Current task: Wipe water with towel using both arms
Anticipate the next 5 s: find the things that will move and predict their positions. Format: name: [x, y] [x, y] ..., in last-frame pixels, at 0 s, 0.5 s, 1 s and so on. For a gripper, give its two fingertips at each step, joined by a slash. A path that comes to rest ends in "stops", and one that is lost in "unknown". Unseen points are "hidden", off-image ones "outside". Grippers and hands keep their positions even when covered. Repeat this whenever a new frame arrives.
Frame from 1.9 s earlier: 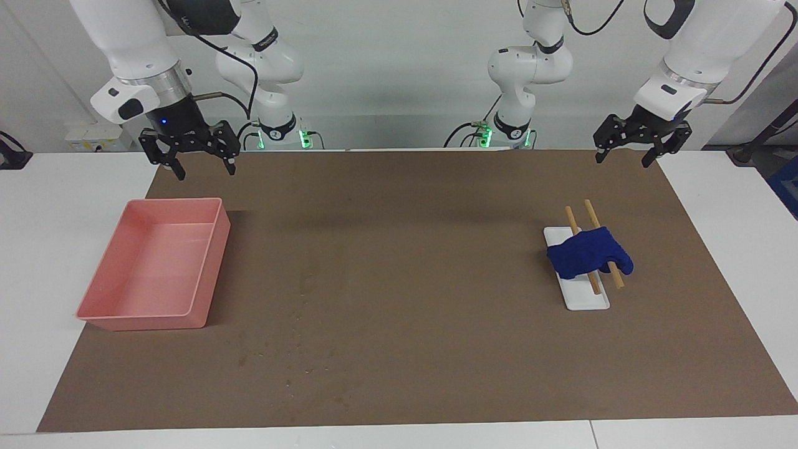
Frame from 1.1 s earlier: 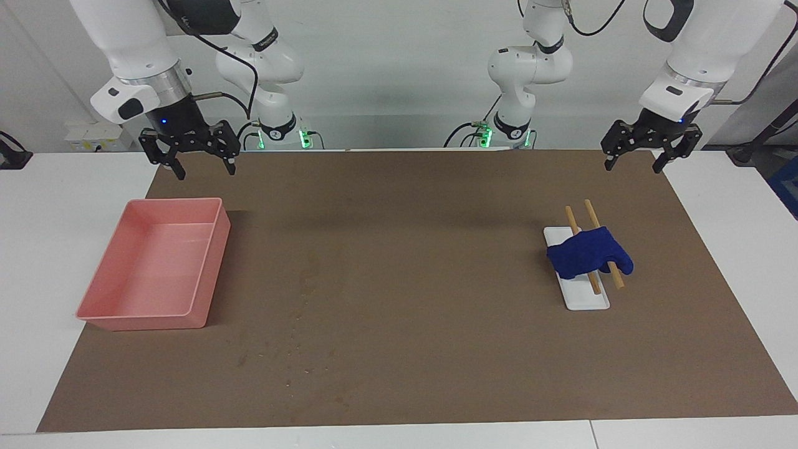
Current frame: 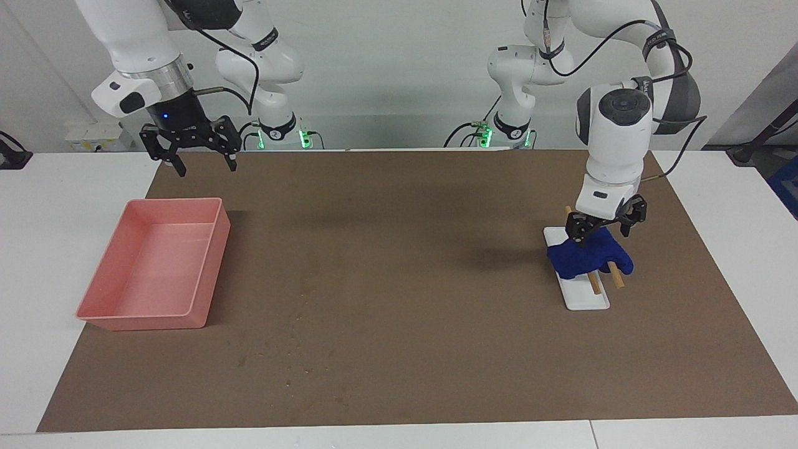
blue towel: [589, 253] [589, 253] [589, 253] [588, 254] [546, 246] [491, 234] [455, 234] [414, 211] [400, 197] [395, 195] [390, 198]
robot's left gripper: [584, 245]/[624, 234] [578, 247]/[613, 232] [579, 249]/[615, 235] [595, 246]/[607, 242] [574, 234]/[581, 230] [515, 225]/[515, 218] [460, 220]/[457, 212] [432, 197]/[429, 189] [403, 176]/[401, 169] [409, 180]/[406, 174] [390, 179]/[387, 174]
robot's right gripper: [185, 173]/[232, 168] [193, 174]/[240, 167] [209, 177]/[256, 169] [217, 177]/[263, 168] [255, 179]/[295, 173] [324, 168]/[349, 171] [379, 162]/[386, 178] [388, 165]/[393, 185] [386, 175]/[388, 195] [387, 181]/[387, 200] [389, 192]/[390, 199]

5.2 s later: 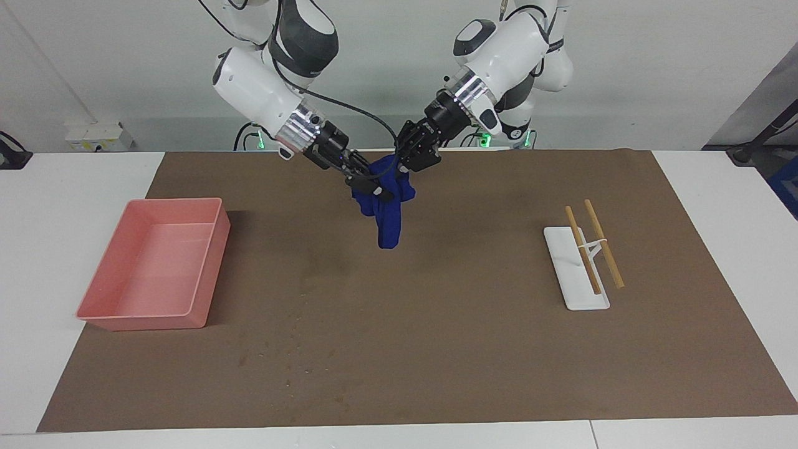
blue towel: [385, 197] [383, 195] [358, 199] [324, 228] [319, 247] [312, 269] [306, 289] [303, 303] [303, 306] [303, 306] [299, 314]
robot's left gripper: [391, 179]/[387, 173] [394, 182]/[385, 168] [446, 198]/[443, 182] [508, 205]/[534, 196] [576, 198]/[613, 196] [592, 166]/[635, 169] [588, 169]/[631, 172] [583, 168]/[626, 172] [590, 160]/[630, 162] stops
robot's right gripper: [389, 193]/[390, 198] [389, 191]/[392, 194] [359, 193]/[366, 192] [311, 215]/[319, 213] [317, 239]/[325, 237] [308, 262]/[315, 259] [300, 285]/[308, 282] [297, 299]/[305, 296] [297, 301]/[305, 298] [296, 301]/[305, 298] [294, 308]/[302, 305]

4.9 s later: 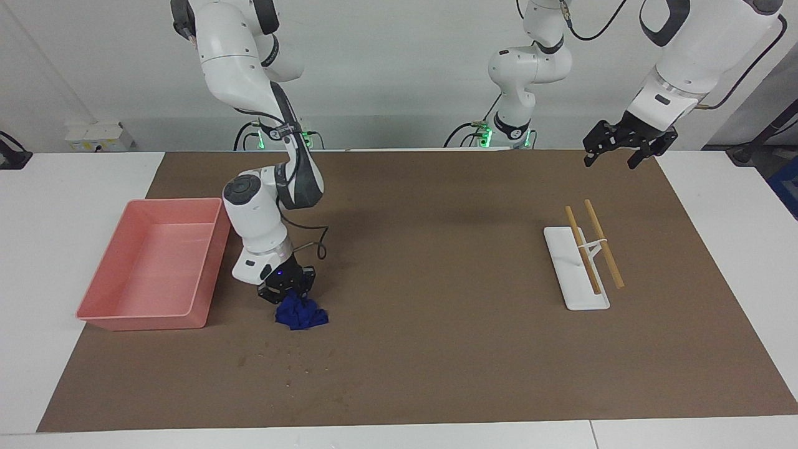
blue towel: [299, 313] [298, 319] [296, 339] [292, 350] [275, 354] [228, 302] [170, 260] [160, 250] [180, 258] stops
robot's right gripper: [294, 307]/[302, 304] [292, 320]/[300, 317] [289, 334]/[298, 330] [283, 348]/[292, 345] [261, 347]/[270, 343] [220, 285]/[230, 281] [148, 248]/[159, 244] [146, 239]/[160, 232] [133, 239]/[176, 219] [183, 198]/[229, 184] [217, 151]/[261, 142]

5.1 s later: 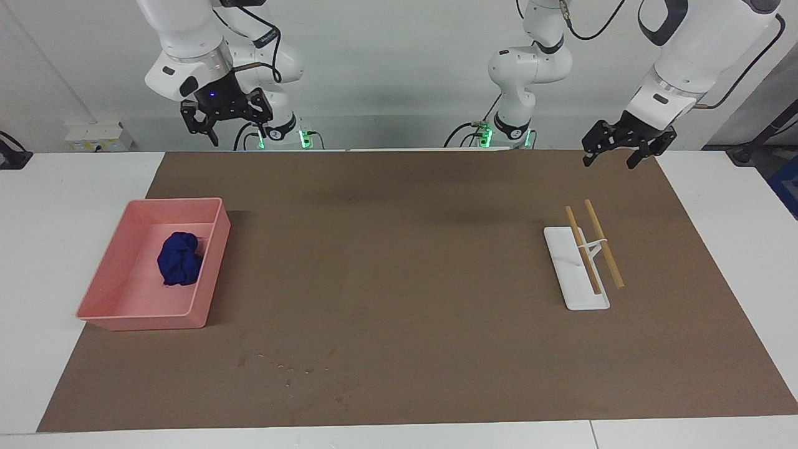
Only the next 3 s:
robot's right gripper: [218, 144]/[262, 136] [209, 168]/[253, 161] [211, 180]/[256, 172] [200, 182]/[247, 176] [200, 185]/[247, 178] [200, 182]/[246, 176] [170, 171]/[217, 165]

